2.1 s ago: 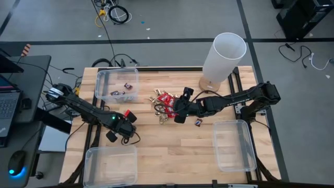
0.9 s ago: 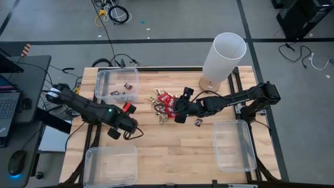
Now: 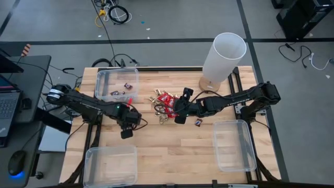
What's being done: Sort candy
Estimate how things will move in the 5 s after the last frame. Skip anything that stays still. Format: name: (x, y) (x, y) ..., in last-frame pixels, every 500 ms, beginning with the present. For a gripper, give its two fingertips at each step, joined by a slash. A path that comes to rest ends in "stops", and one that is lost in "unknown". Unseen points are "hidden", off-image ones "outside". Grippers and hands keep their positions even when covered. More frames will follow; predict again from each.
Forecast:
robot's left gripper: (128, 125)/(128, 125) (130, 123)/(131, 124) (130, 120)/(131, 124) (131, 119)/(133, 122) (129, 122)/(131, 126) (129, 122)/(130, 126) (127, 123)/(128, 126) (126, 122)/(126, 126) (127, 125)/(125, 129) stops

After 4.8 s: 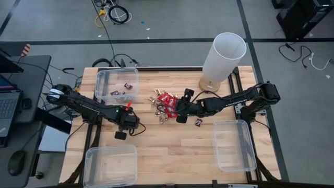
robot's left gripper: (128, 125)/(128, 126) (129, 122)/(129, 122) (128, 120)/(128, 121) (130, 120)/(129, 126) (129, 120)/(129, 126) (129, 121)/(128, 127) (128, 122)/(128, 126) (131, 121)/(131, 123) (137, 115)/(137, 116) (131, 91)/(131, 92) (121, 79)/(122, 80)

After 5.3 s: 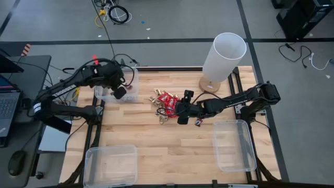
robot's left gripper: (119, 83)/(119, 84) (111, 84)/(112, 85) (107, 80)/(108, 81) (108, 77)/(109, 78) (108, 76)/(110, 78) (108, 76)/(110, 78) (118, 74)/(120, 76) (135, 82)/(136, 85) (137, 91)/(138, 94) stops
robot's right gripper: (176, 105)/(177, 102) (176, 105)/(177, 102) (176, 105)/(177, 102) (176, 105)/(177, 102) (176, 105)/(177, 102) (176, 105)/(177, 102) (176, 105)/(176, 101) (175, 109)/(176, 104) (186, 118)/(186, 114) (188, 120)/(188, 116) (194, 122)/(194, 119)

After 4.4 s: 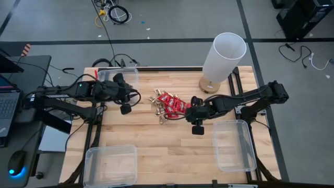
robot's left gripper: (137, 91)/(138, 94) (138, 90)/(139, 93) (138, 90)/(139, 93) (139, 91)/(140, 94) (141, 91)/(141, 94) (142, 91)/(143, 94) (142, 91)/(143, 94) (143, 91)/(143, 94) (146, 94)/(146, 97) (152, 102)/(152, 105) (157, 99)/(157, 102)
robot's right gripper: (189, 121)/(189, 117) (191, 122)/(190, 118) (197, 125)/(196, 121) (199, 125)/(197, 121) (200, 126)/(197, 121) (199, 126)/(195, 121) (202, 126)/(199, 121) (198, 124)/(197, 123) (178, 125)/(178, 125) (159, 122)/(159, 122) (163, 101)/(163, 100)

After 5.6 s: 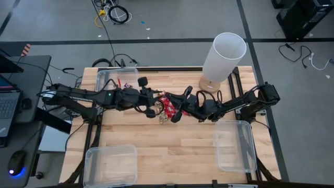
small brown wrapped candy: (163, 93) (164, 93) (164, 92) (164, 92) (164, 92) hidden (147, 123) hidden hidden hidden hidden
robot's left gripper: (162, 92)/(163, 95) (163, 90)/(165, 98) (164, 90)/(166, 98) (164, 91)/(165, 96) (165, 94)/(165, 94) (164, 94)/(164, 94) (156, 100)/(156, 100) (150, 115)/(150, 115) (149, 119)/(149, 119) (147, 120)/(147, 121) (146, 118)/(148, 123)
robot's right gripper: (166, 94)/(166, 94) (167, 92)/(167, 92) (167, 92)/(167, 92) (167, 91)/(167, 91) (167, 91)/(167, 91) (167, 92)/(169, 89) (169, 97)/(169, 96) (169, 100)/(169, 100) stops

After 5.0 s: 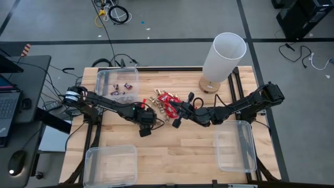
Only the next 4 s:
robot's left gripper: (146, 118)/(148, 123) (143, 116)/(145, 123) (145, 118)/(146, 123) (146, 120)/(146, 121) (149, 120)/(149, 120) (133, 92)/(133, 92) (115, 83)/(115, 83) (115, 83)/(115, 83) (113, 81)/(115, 83)

